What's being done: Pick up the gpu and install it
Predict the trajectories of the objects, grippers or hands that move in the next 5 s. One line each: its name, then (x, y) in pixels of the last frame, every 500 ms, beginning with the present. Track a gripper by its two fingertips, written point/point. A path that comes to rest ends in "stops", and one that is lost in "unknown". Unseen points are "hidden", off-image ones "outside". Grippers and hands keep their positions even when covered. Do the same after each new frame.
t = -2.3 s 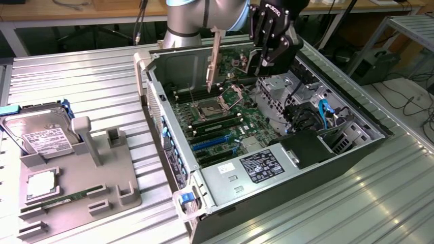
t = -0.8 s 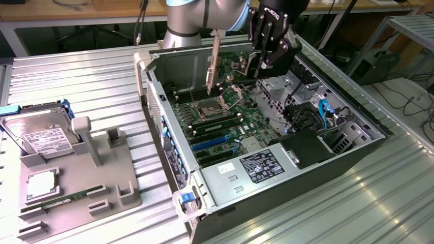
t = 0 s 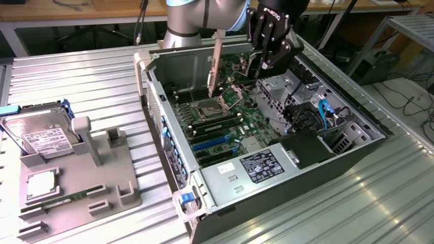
green graphics card: (254, 65) (254, 65) (254, 66) (254, 66) (253, 67) (253, 68) (252, 69) (252, 70) stops

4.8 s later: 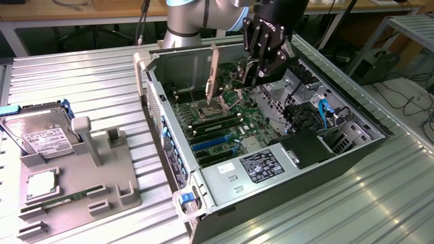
green graphics card: (250, 73) (250, 73) (249, 74) (249, 75) (249, 76) (248, 78) (246, 83) (244, 88) (242, 93) (241, 97) (239, 102)
gripper: (252, 77)/(257, 83) (252, 78)/(256, 84) (251, 79)/(256, 85) (251, 79)/(256, 85) (251, 80)/(255, 86) (250, 81)/(255, 87) (249, 84)/(254, 90) (248, 89)/(252, 95) (244, 99)/(248, 105) (243, 103)/(247, 109) (242, 105)/(246, 110)

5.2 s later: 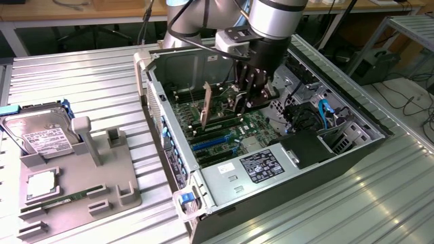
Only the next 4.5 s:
green graphics card: (239, 104) (238, 105) (237, 107) (236, 109) (235, 110) (235, 112) (235, 113) stops
gripper: (242, 105)/(246, 111) (241, 107)/(245, 113) (241, 109)/(245, 115) (240, 110)/(244, 116) (240, 112)/(244, 118) (239, 114)/(243, 120) stops

